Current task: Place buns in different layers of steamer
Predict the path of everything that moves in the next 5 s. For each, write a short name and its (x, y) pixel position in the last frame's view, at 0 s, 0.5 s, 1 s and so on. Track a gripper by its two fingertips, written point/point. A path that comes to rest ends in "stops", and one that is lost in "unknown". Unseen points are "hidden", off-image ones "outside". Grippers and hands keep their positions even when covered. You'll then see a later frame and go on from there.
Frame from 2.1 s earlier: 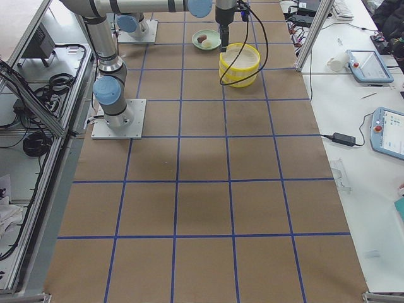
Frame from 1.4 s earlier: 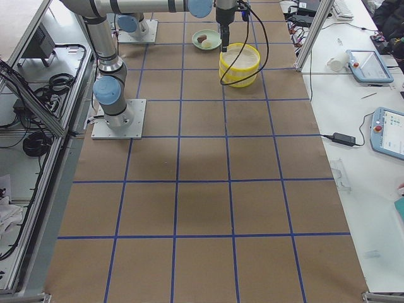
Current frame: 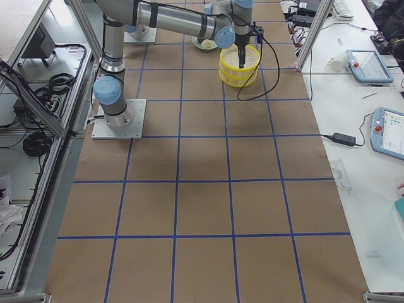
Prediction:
yellow steamer layer: (240, 61) (240, 61) (240, 61) (240, 60) (241, 59) (242, 60) (241, 66) (241, 72) (241, 75) stops
robot's left gripper: (212, 29)/(214, 36) (211, 35)/(214, 40) (210, 37)/(213, 43) (209, 38)/(212, 44) (207, 39)/(210, 45) (207, 41)/(209, 44) (208, 41)/(209, 44) (213, 38)/(214, 39) (226, 24)/(226, 25) (238, 24)/(238, 25) (242, 42)/(243, 43)
robot's right gripper: (240, 56)/(241, 68) (243, 64)/(243, 76) (242, 67)/(242, 78) (242, 72)/(242, 76) (242, 72)/(243, 73) (246, 72)/(246, 74) (247, 83)/(247, 84) (246, 86)/(246, 87) stops

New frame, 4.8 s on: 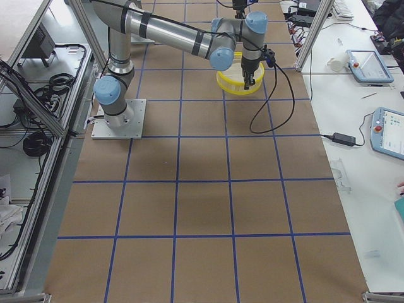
yellow steamer layer: (241, 76) (241, 76) (241, 76) (241, 76) (240, 73) (240, 62) (240, 55) (241, 55) (241, 57) stops
robot's left gripper: (242, 34)/(242, 34) (242, 52)/(242, 52) (240, 54)/(243, 55) (240, 50)/(245, 52) (235, 36)/(239, 42) (228, 20)/(232, 28) (216, 23)/(220, 32) (208, 29)/(212, 37) (206, 32)/(209, 41) (203, 34)/(207, 42) (204, 36)/(206, 42)
robot's right gripper: (246, 88)/(246, 89) (246, 88)/(246, 89) (246, 88)/(246, 89) (245, 88)/(246, 89) (245, 86)/(245, 87) (242, 75)/(242, 76) (241, 69)/(241, 70) (242, 67)/(242, 68) (240, 68)/(240, 69) stops

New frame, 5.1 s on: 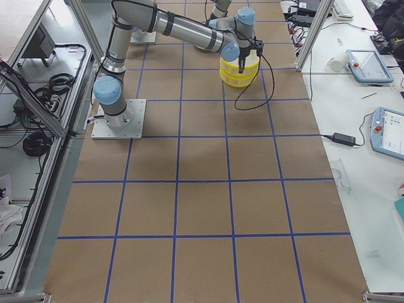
brown bun: hidden hidden hidden hidden hidden hidden (241, 48) (244, 51) (249, 57) (250, 60) (251, 62)
robot's left gripper: (204, 37)/(206, 41) (211, 33)/(212, 34) (222, 24)/(223, 25) (227, 22)/(228, 23) (237, 26)/(238, 26) (242, 29)/(243, 29) (243, 42)/(244, 41) (243, 48)/(244, 48) (240, 46)/(248, 46) (239, 38)/(249, 38) (231, 23)/(237, 28)
robot's right gripper: (241, 72)/(241, 73) (240, 72)/(240, 73) (240, 72)/(240, 73) (240, 71)/(240, 75) (244, 61)/(243, 73) (235, 56)/(236, 70) (228, 51)/(231, 65) (225, 45)/(227, 59) stops

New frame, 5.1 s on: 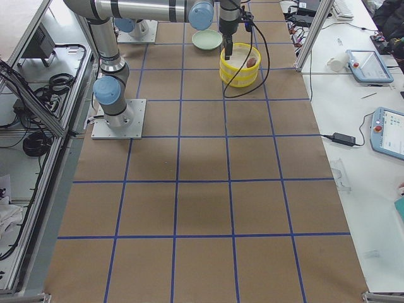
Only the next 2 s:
robot's left gripper: (230, 21)/(236, 26) (221, 3)/(224, 10) outside/(212, 3) outside/(210, 1) outside/(209, 1)

